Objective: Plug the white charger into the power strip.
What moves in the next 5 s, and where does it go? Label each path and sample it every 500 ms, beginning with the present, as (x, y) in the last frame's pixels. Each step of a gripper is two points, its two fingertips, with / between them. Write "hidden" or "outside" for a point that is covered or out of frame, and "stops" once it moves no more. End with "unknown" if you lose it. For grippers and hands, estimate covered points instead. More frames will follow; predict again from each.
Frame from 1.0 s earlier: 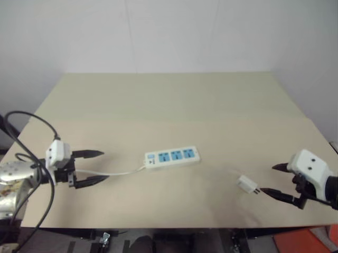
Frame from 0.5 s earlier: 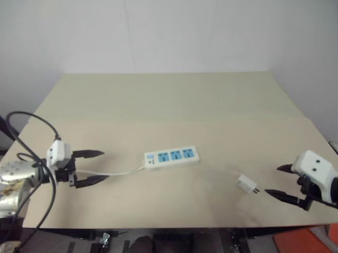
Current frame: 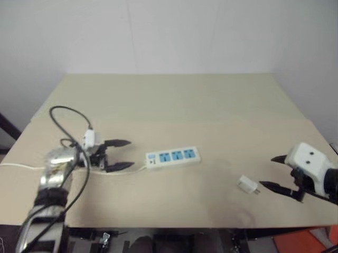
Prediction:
white power strip: (172, 158) (172, 158) (172, 158) (172, 158) (173, 160) (174, 167) (174, 172) stops
white charger: (248, 184) (248, 184) (248, 184) (248, 184) (248, 184) (248, 184) (248, 184) (245, 181) (239, 174) (223, 153) (173, 144)
left gripper: (132, 142)/(135, 163) (151, 147)/(152, 166) (154, 151)/(157, 173) (156, 151)/(160, 171) (155, 153)/(160, 171) (156, 157)/(158, 177) (156, 161)/(158, 182) stops
right gripper: (270, 160)/(259, 182) (262, 163)/(249, 185) (262, 159)/(248, 180) (261, 159)/(247, 179) (256, 158)/(243, 178) (248, 156)/(236, 177) (241, 166)/(232, 185) (238, 167)/(230, 183) (232, 163)/(225, 174) (218, 147)/(214, 153) (169, 134)/(165, 141)

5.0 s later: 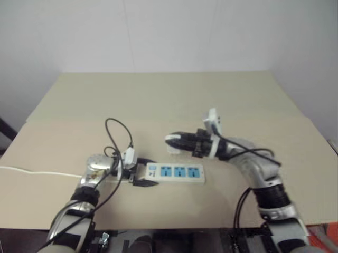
white charger: (173, 144) (163, 155) (165, 159) (166, 161) (167, 162) (167, 163) (165, 164) stops
left gripper: (157, 162)/(159, 183) (157, 162)/(160, 183) (157, 163)/(160, 184) (157, 163)/(160, 184) (158, 163)/(161, 184) (157, 164)/(160, 184) (156, 164)/(158, 185) (155, 164)/(158, 185) (156, 164)/(157, 186) (147, 164)/(148, 188) (126, 164)/(127, 189)
right gripper: (169, 134)/(165, 141) (158, 147)/(156, 154) (160, 150)/(157, 158) (160, 152)/(158, 160) (162, 153)/(160, 161) (162, 155)/(161, 163) (160, 156)/(158, 165) (162, 154)/(159, 166) (166, 150)/(161, 167) (184, 151)/(179, 170) (213, 155)/(209, 178)

